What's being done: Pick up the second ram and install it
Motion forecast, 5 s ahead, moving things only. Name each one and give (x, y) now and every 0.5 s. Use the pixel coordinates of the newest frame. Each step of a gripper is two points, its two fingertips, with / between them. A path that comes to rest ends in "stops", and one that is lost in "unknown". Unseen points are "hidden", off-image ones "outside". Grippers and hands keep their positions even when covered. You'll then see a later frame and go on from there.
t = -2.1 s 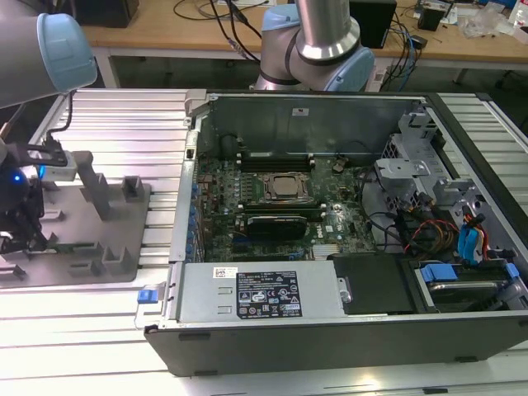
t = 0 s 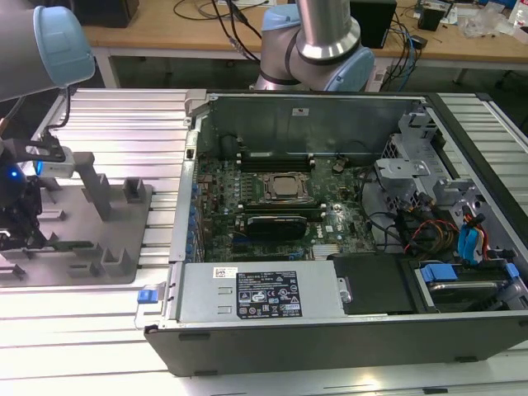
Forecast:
green RAM stick: (50, 247) (49, 245) (48, 244) (48, 243) (47, 242) (47, 241) (46, 239) (43, 236) (41, 233) (39, 230) (36, 227)
gripper: (24, 258)/(24, 258) (22, 256)/(22, 256) (22, 254)/(22, 254) (22, 253)/(22, 253) (22, 252)/(22, 252) (20, 251)/(20, 251) (19, 249)/(19, 249) (17, 246)/(17, 246) (14, 243)/(14, 243) (12, 240)/(12, 240) (8, 236)/(8, 236)

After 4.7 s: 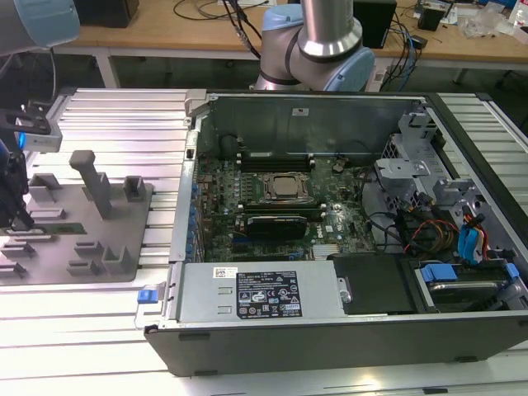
green RAM stick: (38, 229) (34, 225) (31, 221) (29, 218) (26, 214) (23, 210) (19, 203) (14, 196) (10, 189) (5, 182) (0, 172)
gripper: (11, 239)/(11, 239) (6, 234)/(6, 234) (5, 232)/(5, 232) (1, 227)/(1, 227) outside outside outside outside outside outside outside

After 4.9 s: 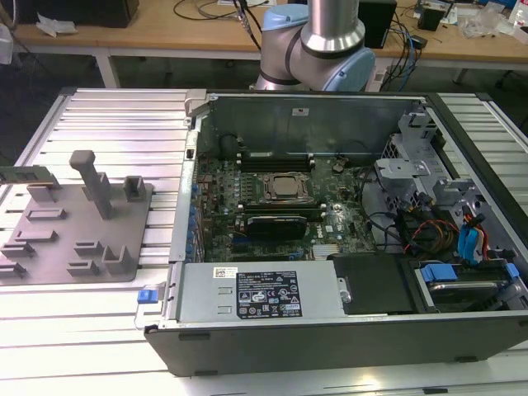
green RAM stick: (0, 175) (0, 163) (0, 151) (0, 139) (0, 136) (0, 132) (0, 132) (0, 132) (8, 132) (18, 132) (29, 132)
gripper: outside outside outside outside outside outside outside outside outside outside (10, 140)/(10, 140)

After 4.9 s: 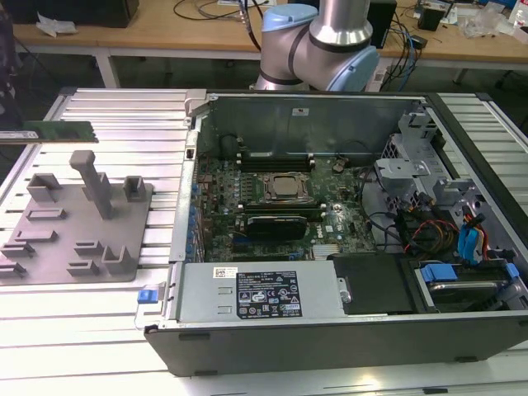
green RAM stick: (26, 132) (45, 132) (64, 132) (83, 132) (103, 132) (121, 132) (140, 131) (165, 131) (195, 131) (217, 132) (240, 133)
gripper: (8, 140)/(8, 140) (24, 140)/(24, 140) (41, 140)/(41, 140) (63, 140)/(63, 140) (84, 140)/(84, 140) (104, 141)/(104, 141) (124, 141)/(124, 141) (146, 141)/(146, 141) (180, 141)/(180, 141) (203, 142)/(203, 142) (223, 142)/(223, 142)

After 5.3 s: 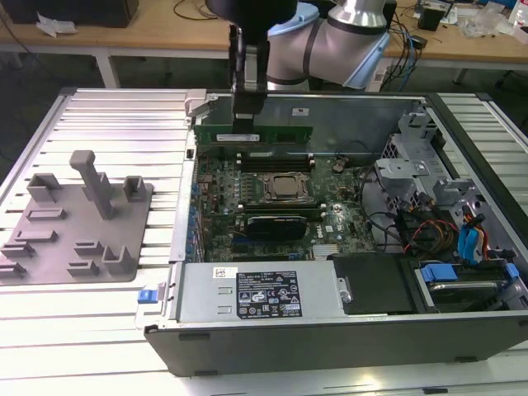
green RAM stick: (253, 135) (264, 139) (271, 142) (274, 141) (277, 141) (282, 141) (283, 146) (283, 154) (283, 164) stops
gripper: (236, 144)/(236, 144) (250, 151)/(250, 151) (258, 151)/(258, 151) (261, 150)/(261, 150) (264, 149)/(264, 149) (268, 150)/(268, 150) (270, 153)/(270, 153) (270, 162)/(270, 162) (270, 171)/(270, 171) (270, 178)/(270, 178) (270, 179)/(270, 179)

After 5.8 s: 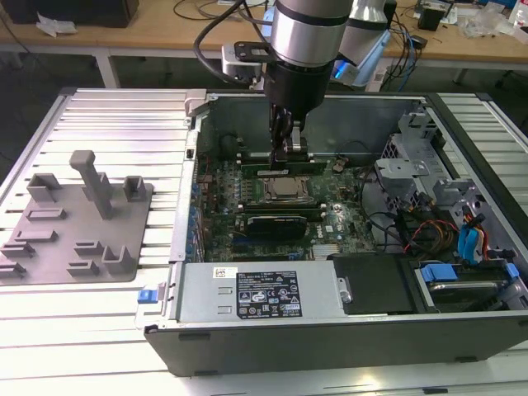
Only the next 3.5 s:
green RAM stick: (284, 171) (284, 173) (284, 175) (283, 179) (283, 180) (282, 183) (281, 187) (281, 192)
gripper: (270, 179)/(270, 179) (270, 181)/(270, 181) (270, 185)/(270, 185) (269, 188)/(269, 188) (269, 189)/(269, 189) (269, 193)/(269, 193) (268, 196)/(268, 196) (267, 201)/(267, 201)

